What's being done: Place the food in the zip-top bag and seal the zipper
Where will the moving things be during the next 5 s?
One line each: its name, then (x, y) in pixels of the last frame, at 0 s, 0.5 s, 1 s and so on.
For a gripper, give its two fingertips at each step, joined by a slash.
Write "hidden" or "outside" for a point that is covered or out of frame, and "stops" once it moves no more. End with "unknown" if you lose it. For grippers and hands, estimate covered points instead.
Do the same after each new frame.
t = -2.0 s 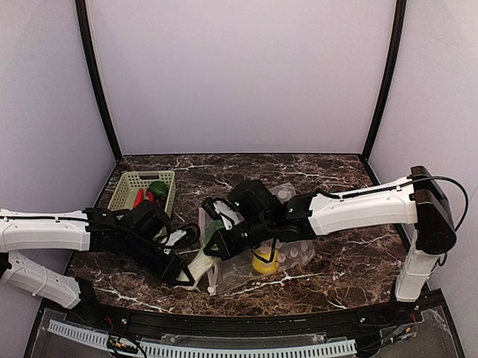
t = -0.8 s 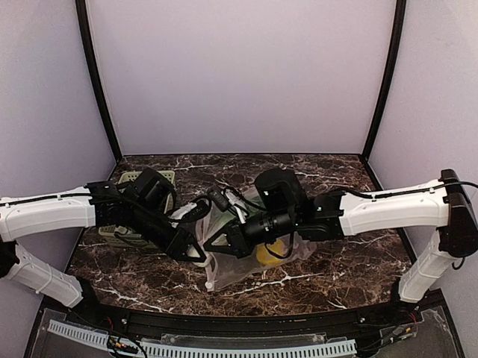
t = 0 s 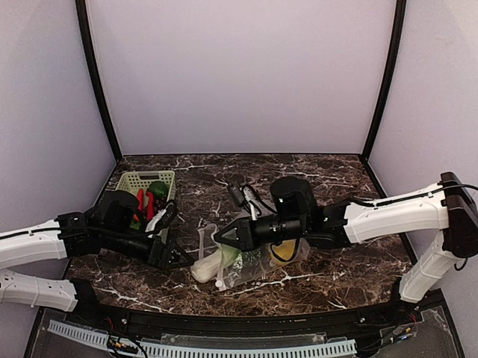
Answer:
clear zip-top bag: (251, 249) (250, 249) (250, 248) (250, 248) (247, 242) (241, 232) (242, 233) (244, 235) stops
white and green cabbage: (225, 260) (226, 260) (226, 260) (226, 259) (223, 245) (223, 232) (229, 235) (235, 242) stops
yellow lemon: (282, 251) (279, 252) (278, 252) (277, 252) (276, 251) (270, 243) (270, 243) (273, 244) stops
left gripper: (193, 265)/(195, 260) (193, 272)/(196, 267) (199, 274)/(202, 268) (201, 274)/(204, 268) (202, 262)/(204, 256) (205, 247)/(207, 241) (205, 248)/(207, 240) (209, 243)/(210, 238) (195, 254)/(197, 251) stops
right gripper: (214, 236)/(214, 239) (211, 233)/(212, 236) (211, 233)/(212, 236) (210, 232)/(211, 235) (208, 230)/(209, 233) (200, 224)/(201, 227) (202, 218)/(203, 221) (206, 214)/(206, 217) stops

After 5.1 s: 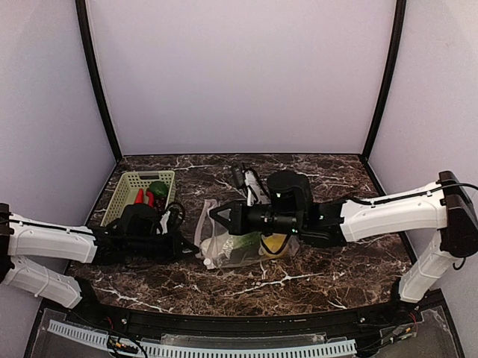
clear zip-top bag: (246, 233) (239, 211) (241, 208) stops
white and green cabbage: (235, 243) (243, 220) (246, 219) stops
yellow lemon: (274, 244) (262, 240) (263, 239) (265, 237) (266, 235) stops
left gripper: (198, 252)/(199, 249) (215, 198)/(216, 195) (213, 197)/(213, 194) (208, 199)/(209, 196) (204, 200)/(205, 197) (200, 201)/(200, 198) (177, 203)/(177, 199) (154, 204)/(154, 198) (153, 214)/(153, 205) (153, 220)/(155, 213) (152, 224)/(155, 217)
right gripper: (209, 212)/(210, 215) (237, 179)/(237, 181) (244, 178)/(244, 181) (246, 179)/(246, 182) (247, 179)/(247, 182) (248, 180)/(248, 183) (245, 179)/(245, 182) (243, 181)/(243, 184) stops

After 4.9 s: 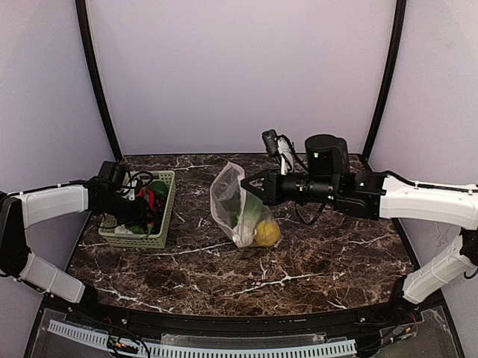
red chili pepper: (151, 210) (152, 209) (157, 212) (161, 213) (161, 213) (161, 213) (161, 213) (159, 209) (156, 199) (171, 212) (185, 229)
left gripper: (152, 224)/(155, 216) (151, 223)/(154, 216) (146, 217)/(148, 212) (145, 216)/(146, 212) (155, 231)/(157, 226) (158, 230)/(160, 224) (159, 229)/(162, 223) (156, 225)/(158, 219) (151, 216)/(153, 212) (161, 232)/(163, 227) (173, 249)/(176, 244)
right gripper: (240, 181)/(240, 184) (240, 181)/(240, 184) (236, 182)/(236, 185) (232, 183)/(232, 186) (230, 185)/(230, 188) (229, 185)/(229, 188) (229, 185)/(229, 188) (229, 185)/(229, 188) (230, 184)/(230, 187) (222, 186)/(222, 189) (218, 185)/(218, 188)

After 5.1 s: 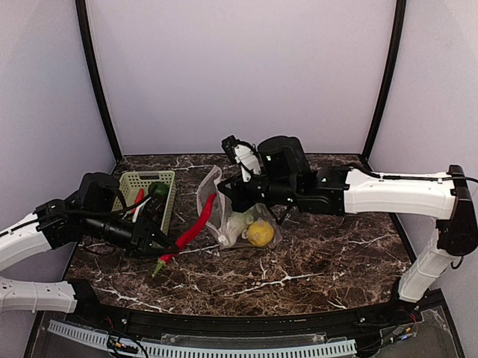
clear zip-top bag: (235, 213) (224, 223) (222, 228) (222, 223) (222, 221) (224, 219) (227, 219) (228, 220) stops
white and green cabbage: (239, 220) (232, 231) (230, 232) (228, 227) (227, 227) (228, 226) (230, 230) (230, 232) (231, 231) stops
yellow lemon: (260, 233) (252, 240) (248, 239) (240, 232) (238, 230) (241, 227) (248, 228) stops
red chili pepper: (189, 233) (196, 236) (205, 229) (213, 220) (217, 217) hidden hidden hidden hidden (218, 220) (218, 221)
left gripper: (176, 253)/(179, 248) (185, 252)/(188, 248) (192, 244)/(195, 240) (199, 232)/(201, 228) (202, 228)/(203, 224) (207, 225)/(208, 221) (213, 225)/(214, 220) (211, 224)/(211, 219) (203, 218)/(204, 214) (177, 206)/(178, 202) (138, 197)/(139, 192)
right gripper: (217, 185)/(217, 188) (202, 201)/(203, 204) (195, 213)/(196, 216) (194, 211)/(195, 214) (194, 210)/(195, 213) (196, 207)/(197, 210) (198, 205)/(199, 208) (200, 202)/(200, 205) (203, 199)/(204, 202) (211, 194)/(211, 197) (215, 195)/(216, 198)

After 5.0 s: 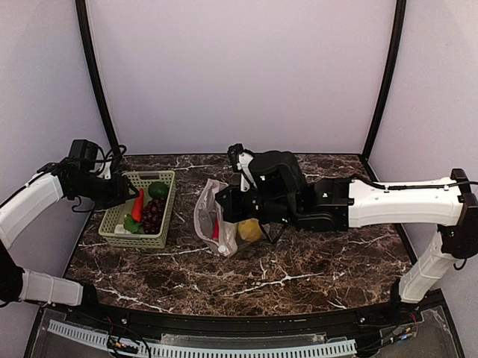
orange carrot with green leaves: (136, 211) (136, 211) (136, 211) (133, 208) (130, 205) (137, 206) (153, 211) (170, 232) (181, 246) (191, 241) (201, 231)
left gripper: (138, 197)/(139, 192) (136, 202)/(138, 196) (135, 211)/(143, 206) (133, 208)/(140, 203) (132, 205)/(137, 200) (141, 203)/(146, 199) (162, 205)/(164, 200) (182, 224)/(184, 220) (194, 239)/(197, 235) (202, 233)/(205, 228) (208, 222)/(210, 217)
right gripper: (215, 195)/(216, 198) (220, 193)/(221, 196) (222, 192)/(223, 195) (222, 192)/(222, 195) (221, 192)/(222, 195) (221, 192)/(221, 195) (220, 191)/(221, 194) (216, 189)/(216, 192) (211, 191)/(212, 194) (206, 198)/(206, 201) (200, 205)/(200, 208)

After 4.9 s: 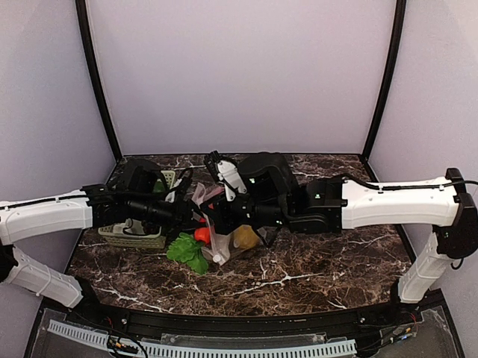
yellow lemon: (246, 236) (241, 230) (239, 228) (239, 229) (241, 229) (241, 230) stops
orange carrot with green leaves: (200, 235) (204, 220) (206, 215) (212, 213) (213, 214) (213, 215) (216, 218) (216, 220) stops
left gripper: (207, 225)/(209, 219) (211, 215)/(212, 210) (213, 215)/(215, 210) (217, 216)/(217, 210) (209, 209)/(209, 202) (209, 223)/(210, 217) (215, 226)/(216, 221) (211, 223)/(212, 219) (186, 205)/(186, 201) (160, 195)/(160, 191) (142, 208)/(143, 204)

